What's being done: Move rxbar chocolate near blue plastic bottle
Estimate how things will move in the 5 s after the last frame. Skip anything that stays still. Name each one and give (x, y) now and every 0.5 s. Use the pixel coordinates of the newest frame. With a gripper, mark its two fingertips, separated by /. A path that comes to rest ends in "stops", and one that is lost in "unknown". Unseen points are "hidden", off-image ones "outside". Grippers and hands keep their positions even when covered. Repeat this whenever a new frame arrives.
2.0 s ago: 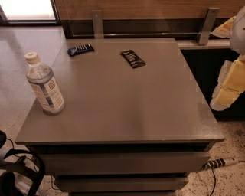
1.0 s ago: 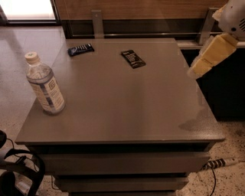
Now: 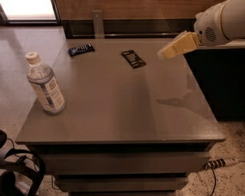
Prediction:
robot gripper: (160, 56)/(196, 16) (152, 54)/(186, 19) (144, 51)/(177, 21) (136, 51)/(166, 26) (126, 55)/(155, 34) (120, 58)/(147, 40) (116, 60)/(143, 44) (118, 65)/(143, 47) (120, 66)/(143, 49) (121, 65)/(141, 50) (125, 60)/(136, 51)

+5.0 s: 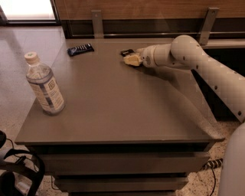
black rxbar chocolate bar: (133, 58) (133, 57) (133, 57) (133, 57) (133, 57) (136, 51) (145, 33) (148, 30) (147, 36) (145, 45) (136, 54)
robot gripper: (125, 60)/(136, 51) (127, 57)/(133, 53) (127, 57)/(133, 53) (127, 57)/(133, 53) (127, 57)/(133, 53) (131, 51)/(137, 46) (141, 34)/(148, 26) (144, 31)/(150, 23) (144, 37)/(149, 28) (141, 46)/(147, 36) (132, 56)/(137, 45)

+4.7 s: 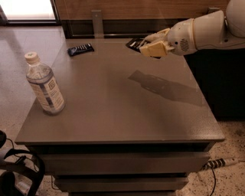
black rxbar chocolate bar: (145, 48) (131, 57) (118, 67) (109, 78) (102, 85) (97, 89) (95, 91) (97, 103) (99, 111) stops
robot gripper: (140, 49)/(146, 39) (127, 59)/(132, 48) (114, 68)/(119, 58) (105, 79)/(111, 68) (98, 88)/(104, 76) (93, 92)/(98, 79) (91, 95)/(96, 81) (87, 101)/(95, 82) (85, 110)/(101, 76) (89, 113)/(112, 70) (101, 106)/(126, 67)

